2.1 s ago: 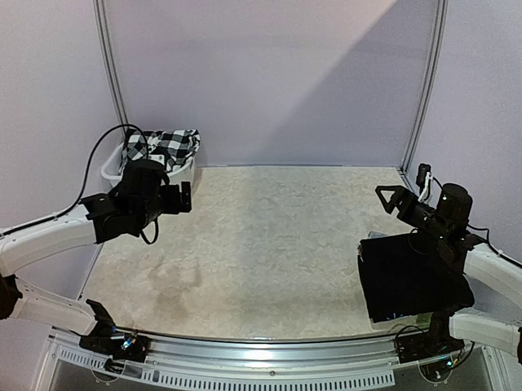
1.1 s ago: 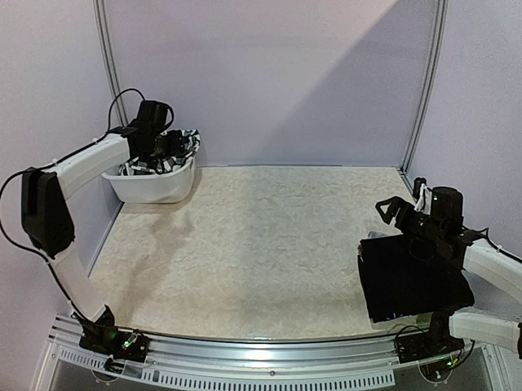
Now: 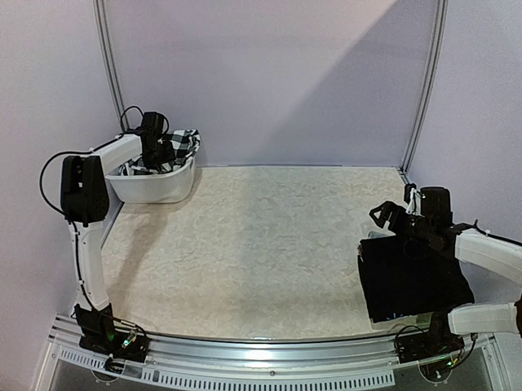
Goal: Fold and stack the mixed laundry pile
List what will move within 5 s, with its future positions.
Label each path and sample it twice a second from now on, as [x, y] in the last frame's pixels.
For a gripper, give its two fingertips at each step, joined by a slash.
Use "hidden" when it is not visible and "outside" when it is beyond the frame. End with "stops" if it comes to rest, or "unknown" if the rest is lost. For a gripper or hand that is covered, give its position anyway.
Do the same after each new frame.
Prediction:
black and white checked shirt: [162, 152] [162, 152] [163, 138] [187, 128] [209, 158] [231, 167] [240, 175] [234, 180] [230, 179] [229, 179] [269, 179]
robot's left gripper: [156, 162]/[171, 157] [166, 157]/[168, 156] [170, 123]/[171, 123] [175, 50]/[177, 49] [205, 93]/[205, 93] [226, 54]/[227, 54] [227, 56]/[227, 56] [212, 62]/[212, 62] [205, 63]/[205, 63] [191, 71]/[192, 71] [181, 80]/[181, 80]
robot's right gripper: [371, 212]/[391, 225] [369, 212]/[390, 224] [368, 213]/[388, 225] [370, 202]/[389, 213] [374, 198]/[392, 209] [351, 206]/[366, 209] [289, 225]/[299, 212] [269, 217]/[285, 202] [258, 218]/[272, 206] [273, 207]/[273, 207] [372, 135]/[372, 135]

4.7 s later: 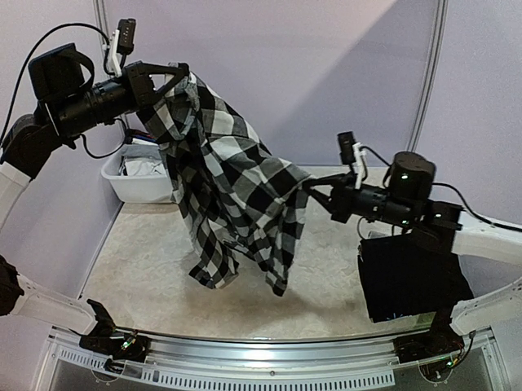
black and white checked shirt: [228, 179] [289, 179] [260, 226] [261, 234] [261, 235] [261, 235] [261, 235] [261, 235] [261, 233] [268, 236] [275, 241]
robot's left gripper: [183, 72]/[183, 72] [178, 83]/[178, 83] [199, 158]/[200, 158] [184, 185]/[211, 179] [171, 221]/[198, 221] [172, 255]/[200, 257] [172, 283]/[198, 287] [175, 289]/[200, 292] [181, 295]/[187, 296] [167, 258]/[167, 258] [152, 265]/[161, 265]
robot's right gripper: [302, 186]/[302, 186] [387, 91]/[387, 91] [315, 132]/[323, 134] [312, 156]/[333, 160] [276, 218]/[300, 212] [290, 278]/[314, 265] [299, 306]/[321, 295] [271, 317]/[295, 304] [277, 302]/[286, 296] [336, 288]/[336, 287] [348, 298]/[358, 290]

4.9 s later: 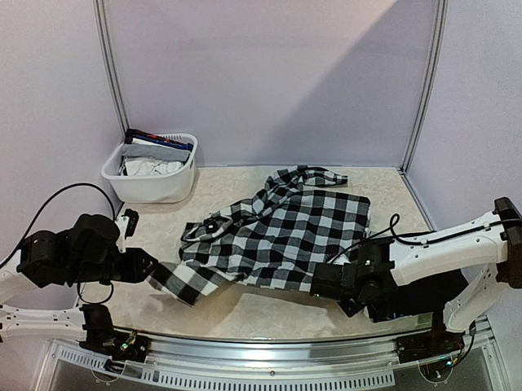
black and white checked shirt: [276, 240] [268, 247] [261, 254] [261, 254] [261, 253] [258, 249] [258, 248] [258, 248] [258, 248] [257, 248] [253, 247]
robot's left gripper: [151, 264]/[159, 264] [172, 234]/[194, 240] [218, 219]/[236, 225] [227, 222]/[232, 223] [212, 204]/[212, 204] [182, 197]/[184, 197] [213, 173]/[232, 177] [264, 189]/[276, 199] [265, 191]/[274, 201] [268, 197]/[268, 197] [247, 177]/[247, 177]
robot's right gripper: [350, 296]/[358, 290] [318, 272]/[337, 263] [306, 258]/[325, 253] [301, 267]/[318, 261] [308, 272]/[325, 267] [307, 270]/[324, 266] [308, 268]/[324, 263] [310, 258]/[327, 254] [313, 262]/[330, 258] stops

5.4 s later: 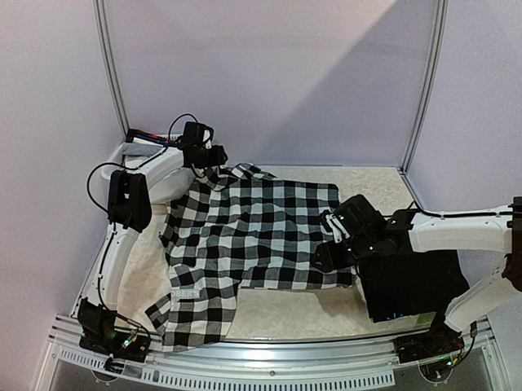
robot's left gripper: [211, 161]/[225, 158] [211, 162]/[229, 159] [193, 155]/[215, 151] [158, 230]/[181, 229] [157, 267]/[178, 265] [167, 272]/[184, 270] [171, 277]/[188, 275] [170, 281]/[186, 280] [170, 286]/[186, 285] [177, 277]/[177, 277] [157, 263]/[157, 263]
robot's right gripper: [312, 264]/[329, 260] [311, 252]/[330, 249] [321, 250]/[341, 246] [323, 280]/[347, 276] [328, 299]/[355, 295] [329, 299]/[356, 295] [333, 298]/[359, 295] [329, 287]/[350, 289] [331, 284]/[347, 287] [342, 284]/[345, 284] [336, 274]/[357, 273]

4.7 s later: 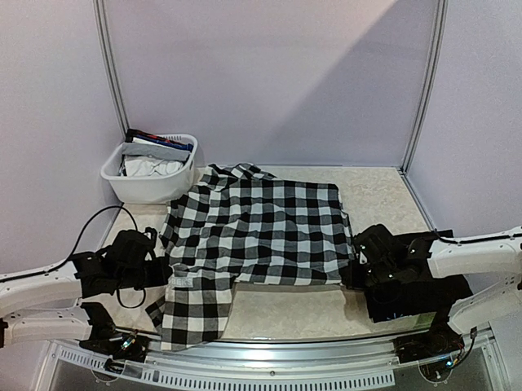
black and white checked shirt: [244, 244] [240, 246] [239, 248] [239, 248] [245, 248] [249, 239] [249, 233] stops
robot's left gripper: [172, 271]/[172, 271] [155, 269]/[155, 269] [153, 274]/[153, 274] [153, 275]/[153, 275] [167, 276]/[167, 276] [177, 242]/[177, 242] [169, 219]/[169, 219] [178, 221]/[178, 221] [184, 228]/[184, 228] [163, 223]/[188, 221] [186, 228]/[206, 228]
robot's right gripper: [344, 280]/[345, 281] [333, 280]/[356, 279] [327, 295]/[342, 297] [334, 293]/[334, 293] [356, 281]/[356, 280] [357, 257]/[357, 257] [351, 239]/[351, 239] [347, 232]/[347, 232] [341, 229]/[351, 226] [323, 225]/[334, 223] [318, 240]/[325, 239]

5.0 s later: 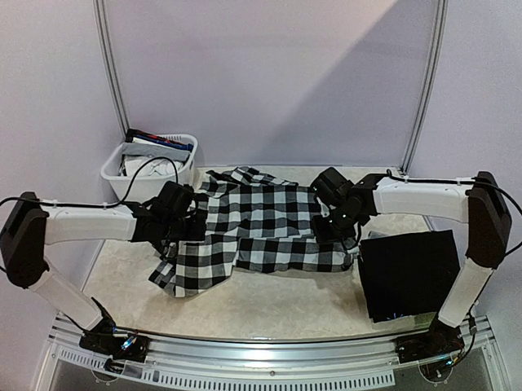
robot's left gripper: [186, 228]/[206, 228] [195, 240]/[213, 241] [189, 246]/[206, 247] [175, 246]/[201, 247] [156, 266]/[185, 269] [162, 288]/[185, 291] [181, 289]/[181, 289] [201, 234]/[202, 234] [250, 213]/[250, 213] [249, 204]/[249, 204] [247, 208]/[247, 208]
robot's right gripper: [318, 240]/[325, 239] [332, 246]/[338, 246] [336, 247]/[342, 247] [341, 249]/[348, 249] [334, 234]/[352, 232] [339, 238]/[362, 236] [339, 241]/[362, 239] [338, 235]/[362, 233] [326, 235]/[348, 233] [275, 244]/[294, 234] [246, 233]/[261, 223]

